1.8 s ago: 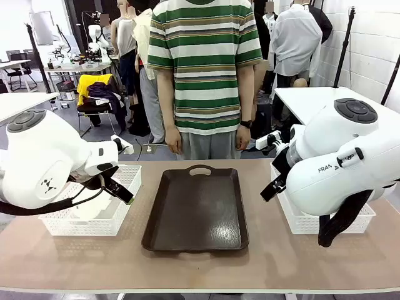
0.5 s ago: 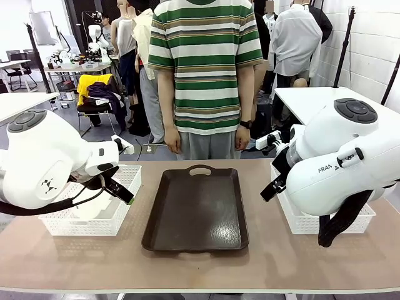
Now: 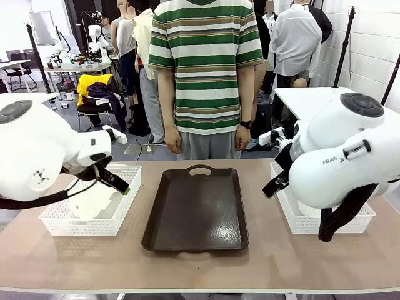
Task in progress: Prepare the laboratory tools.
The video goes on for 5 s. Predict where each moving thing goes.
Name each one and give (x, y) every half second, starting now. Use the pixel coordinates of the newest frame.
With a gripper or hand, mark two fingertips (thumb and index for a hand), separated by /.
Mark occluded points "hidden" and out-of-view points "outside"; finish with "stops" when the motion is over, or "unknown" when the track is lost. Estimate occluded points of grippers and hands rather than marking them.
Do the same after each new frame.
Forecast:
hand on the left: (180, 151)/(177, 154) (180, 151)/(177, 154) (180, 151)/(177, 154) (179, 151)/(176, 154) (178, 151)/(175, 154) (177, 151)/(175, 154) (176, 151)/(174, 154) (162, 150)/(161, 154) (153, 153)/(152, 156) (166, 151)/(166, 154) (174, 151)/(173, 154)
hand on the right: (237, 147)/(239, 151) (237, 147)/(239, 151) (236, 147)/(239, 151) (236, 147)/(239, 150) (237, 147)/(239, 151) (252, 132)/(255, 138) (277, 127)/(291, 134) (273, 131)/(285, 139) (267, 131)/(279, 139) (274, 131)/(285, 141) (275, 131)/(286, 140)
robot's left gripper: (127, 192)/(107, 181) (107, 171)/(91, 166) (74, 169)/(65, 167) (77, 171)/(70, 170) stops
robot's right gripper: (287, 181)/(266, 195) (320, 156)/(298, 165) (350, 151)/(332, 154) (348, 152)/(331, 154) (345, 152)/(328, 155) (346, 154)/(329, 157) stops

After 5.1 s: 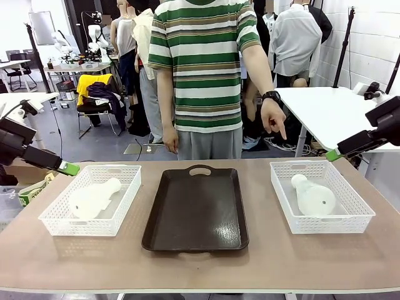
hand on the right: (275, 131)/(286, 139) (274, 129)/(284, 138) (273, 130)/(283, 139) (274, 133)/(284, 142) (273, 134)/(282, 144) (265, 135)/(270, 141) (249, 139)/(252, 143) (240, 144)/(243, 148) stops
robot's right gripper: (347, 155)/(329, 158) (338, 141)/(312, 143) (327, 146)/(300, 153) (319, 161)/(294, 167) (313, 176)/(289, 179) (314, 180)/(291, 182) (314, 183)/(290, 185) (312, 184)/(290, 185) (308, 185)/(294, 186) stops

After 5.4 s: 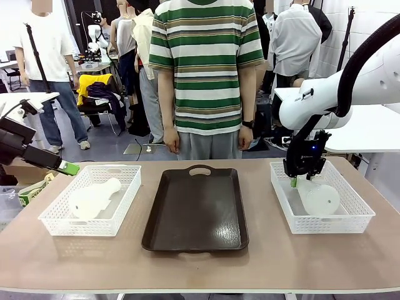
translucent white conical flask: (317, 196) (317, 196) (317, 196) (317, 196) (317, 196) (317, 196) (311, 174) (304, 153) (267, 156) (231, 165) (228, 169)
hand on the left: (177, 151)/(176, 154) (181, 136)/(179, 144) (174, 136)/(169, 149) (167, 139)/(163, 155) (169, 139)/(165, 155) (174, 137)/(169, 154) (176, 137)/(171, 153) (179, 136)/(173, 151) (184, 104)/(175, 106) (188, 73)/(177, 63) (185, 77)/(176, 69)
hand on the right: (240, 146)/(242, 150) (239, 146)/(241, 150) (236, 144)/(238, 148) (227, 143)/(230, 147) (228, 143)/(231, 147) (232, 144)/(234, 148) (236, 145)/(238, 149) (240, 146)/(242, 149) (240, 145)/(243, 149) (238, 145)/(240, 148) (229, 143)/(231, 147)
robot's right gripper: (308, 185)/(294, 186) (308, 185)/(294, 186) (308, 185)/(294, 186) (308, 185)/(294, 186) (308, 185)/(294, 186) (308, 185)/(294, 186) (314, 174)/(300, 175) (306, 135)/(291, 138) (251, 133)/(238, 138) (218, 152)/(206, 156) (215, 155)/(203, 160)

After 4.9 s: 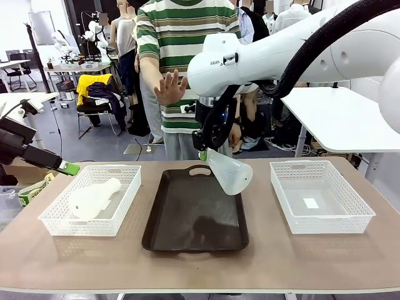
hand on the left: (185, 77)/(176, 69) (184, 76)/(177, 69) (181, 76)/(172, 70) (184, 77)/(174, 70) (187, 79)/(179, 71) (190, 80)/(182, 72) (189, 79)/(180, 70) (189, 91)/(182, 89) (190, 111)/(188, 119) (194, 82)/(197, 88) (184, 79)/(183, 96)
hand on the right: (230, 143)/(232, 147) (225, 143)/(227, 147) (228, 144)/(230, 148) (234, 146)/(236, 149) (238, 146)/(241, 149) stops

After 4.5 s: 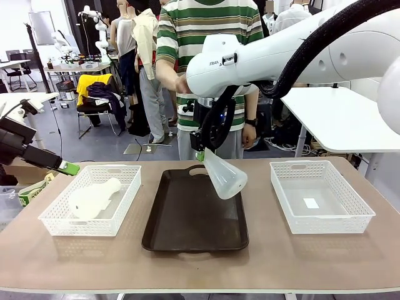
translucent white conical flask: (223, 172) (223, 172) (223, 172) (223, 172) (223, 172) (222, 173) (217, 166) (208, 159) (192, 159) (191, 162) (190, 167)
hand on the left: (194, 82)/(197, 88) (184, 79)/(183, 96) (186, 85)/(184, 92) (196, 96)/(193, 77) (194, 94)/(189, 77) (195, 93)/(189, 77) (190, 90)/(189, 77) (184, 96)/(186, 89) (177, 144)/(174, 148) (175, 146)/(172, 150) (176, 148)/(174, 151)
hand on the right: (242, 144)/(244, 148) (241, 144)/(243, 148) (235, 144)/(237, 147) (225, 143)/(227, 147) (227, 144)/(229, 148) (234, 146)/(237, 150) (238, 147)/(240, 150) (240, 147)/(243, 151) stops
robot's right gripper: (212, 155)/(201, 159) (212, 155)/(201, 159) (212, 155)/(201, 159) (212, 155)/(201, 160) (212, 155)/(201, 159) (212, 155)/(201, 160) (208, 147)/(197, 152) (199, 138)/(191, 143) (186, 135)/(181, 141) (186, 137)/(184, 146) (185, 145)/(184, 153)

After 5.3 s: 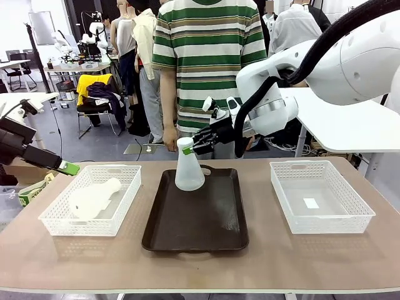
robot's right gripper: (186, 144)/(184, 152) (187, 151)/(185, 159) (188, 151)/(185, 158) (194, 149)/(190, 161) (203, 152)/(200, 164) (203, 152)/(199, 163) (203, 152)/(199, 163) (203, 152)/(199, 163) (203, 152)/(199, 163) (225, 140)/(221, 152) (290, 133)/(281, 144)

